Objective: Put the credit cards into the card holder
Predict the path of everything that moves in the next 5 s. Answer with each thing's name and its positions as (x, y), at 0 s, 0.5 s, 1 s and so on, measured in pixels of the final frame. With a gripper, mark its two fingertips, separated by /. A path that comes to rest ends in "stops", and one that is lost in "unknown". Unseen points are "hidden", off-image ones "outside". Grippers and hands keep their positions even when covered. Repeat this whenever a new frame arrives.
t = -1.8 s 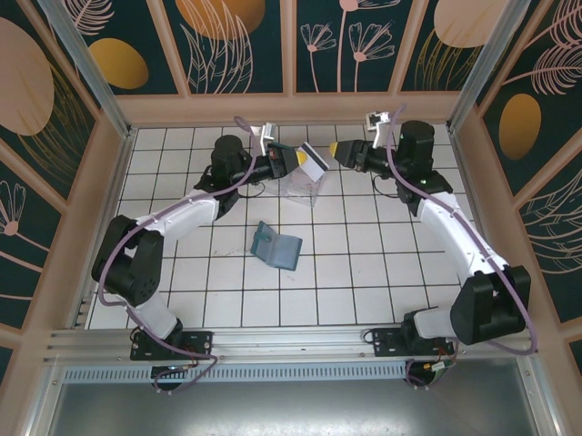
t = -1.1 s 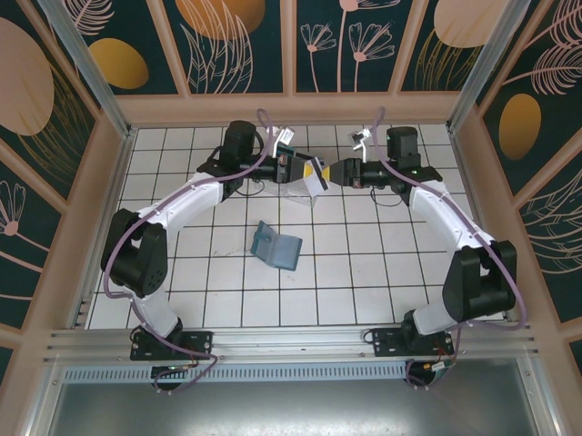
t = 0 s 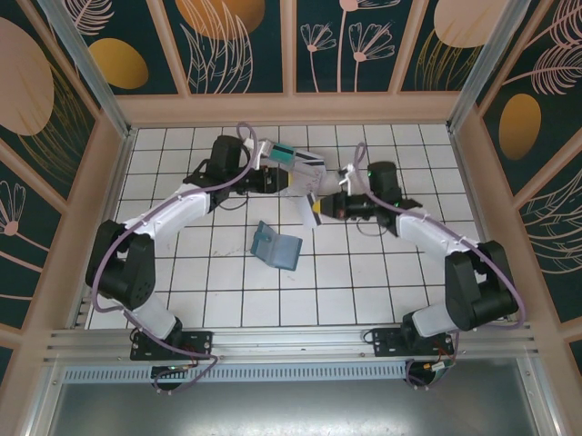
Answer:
white card with black stripe: (309, 211) (293, 233) (289, 239) (285, 243) (286, 246) (285, 247) (285, 245) (285, 249) (282, 250) stops
robot's left gripper: (282, 179)/(291, 179) (257, 219)/(268, 219) (257, 236)/(265, 235) (261, 246)/(263, 246) (261, 245)/(263, 244) (262, 245)/(263, 244) (262, 247)/(263, 246) (262, 247)/(263, 246) (261, 249)/(262, 248) (258, 253)/(259, 252) (256, 253)/(259, 252)
robot's right gripper: (314, 208)/(314, 208) (299, 232)/(300, 232) (293, 236)/(293, 236) (290, 240)/(290, 240) (290, 243)/(291, 243) (289, 244)/(289, 244) (290, 243)/(290, 243) (290, 246)/(290, 246) (287, 247)/(287, 247) stops

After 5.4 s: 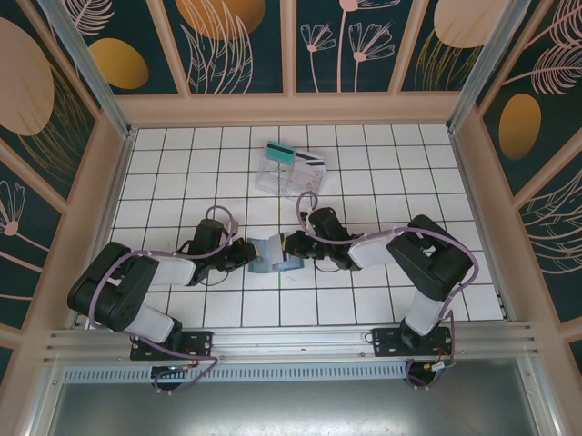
robot's right gripper: (285, 245)/(285, 245) (284, 243)/(284, 243) (282, 239)/(282, 239) (280, 245)/(281, 245) (279, 243)/(279, 243) (279, 244)/(279, 244) (278, 248)/(278, 248) (276, 250)/(276, 250) stops

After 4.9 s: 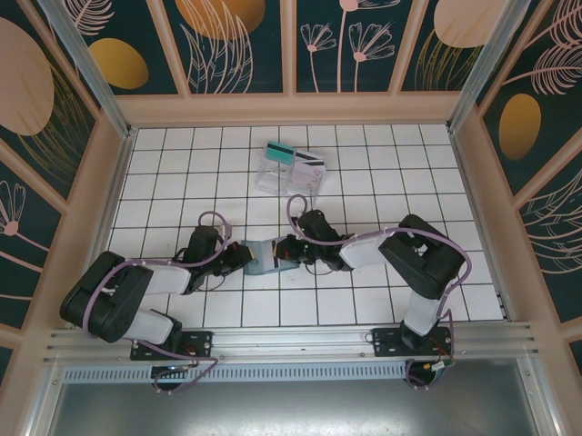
robot's left gripper: (251, 256)/(252, 255) (247, 255)/(257, 249) (233, 257)/(237, 255) (239, 253)/(240, 253) (239, 252)/(240, 252) (240, 252)/(240, 252) (242, 252)/(242, 252) (242, 251)/(243, 251) (245, 241)/(247, 240) (251, 246)/(251, 246) (256, 259)/(256, 259)
robot's right gripper: (276, 254)/(276, 254) (270, 254)/(270, 254) (269, 255)/(270, 255) (267, 255)/(267, 255) (263, 256)/(263, 256) (265, 257)/(272, 257) (268, 257)/(271, 257) (267, 258)/(270, 258) (274, 246)/(283, 245) (298, 269)/(302, 269) (284, 237)/(287, 237)

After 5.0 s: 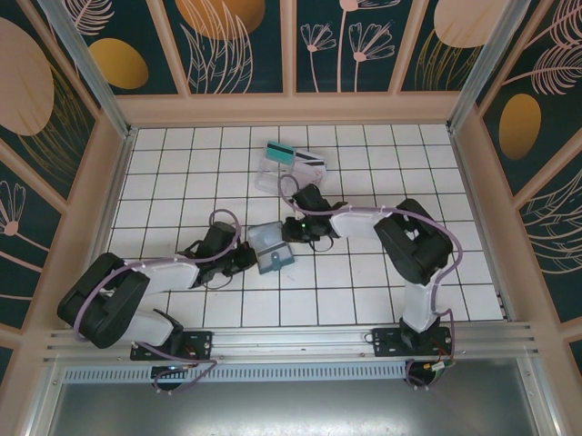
robot's left gripper: (256, 259)/(256, 258) (263, 268)/(263, 268) (253, 211)/(259, 208) (244, 161)/(258, 157) (247, 167)/(261, 164) (248, 178)/(262, 174) stops
robot's right gripper: (284, 237)/(287, 237) (282, 230)/(286, 230) (309, 201)/(318, 202) (320, 172)/(341, 172) (316, 175)/(337, 173) (324, 169)/(332, 168) (321, 171)/(326, 171) (322, 170)/(327, 170) (322, 170)/(326, 170) (323, 170)/(325, 170) (329, 167)/(331, 167)

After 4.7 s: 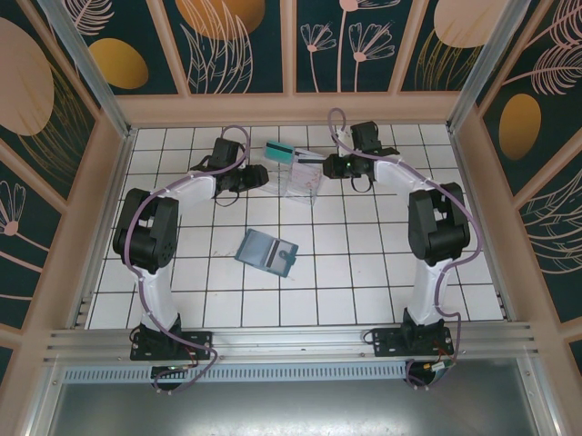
white card with black stripe: (312, 165) (315, 162) (316, 158) (317, 158) (317, 153) (308, 146) (304, 141) (301, 137) (301, 149) (300, 161) (300, 172)
robot's left gripper: (252, 181)/(264, 177) (252, 180)/(265, 176) (258, 169)/(268, 165) (263, 168)/(272, 163) (269, 163)/(275, 157) (284, 148)/(284, 141) (287, 149)/(286, 141) (289, 149)/(288, 141) (289, 140)/(289, 139) (291, 157)/(291, 156) (294, 168)/(294, 168)
robot's right gripper: (324, 169)/(326, 169) (328, 168)/(330, 168) (327, 164)/(329, 164) (328, 164)/(329, 164) (327, 159)/(328, 159) (321, 154)/(322, 154) (314, 151)/(314, 151) (313, 149)/(313, 149) (308, 153)/(308, 153) (321, 160)/(327, 161) (332, 170)/(338, 171)

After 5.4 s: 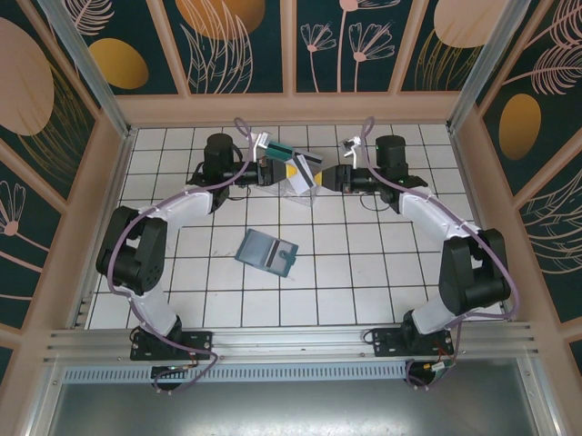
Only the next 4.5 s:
robot's right gripper: (315, 179)/(319, 180) (309, 174)/(312, 174) (306, 171)/(308, 171) (305, 170)/(305, 170) (307, 173)/(307, 173) (309, 171)/(309, 171) (310, 168)/(310, 168) (315, 165)/(315, 165) (307, 164)/(308, 165) (305, 164)/(306, 165)

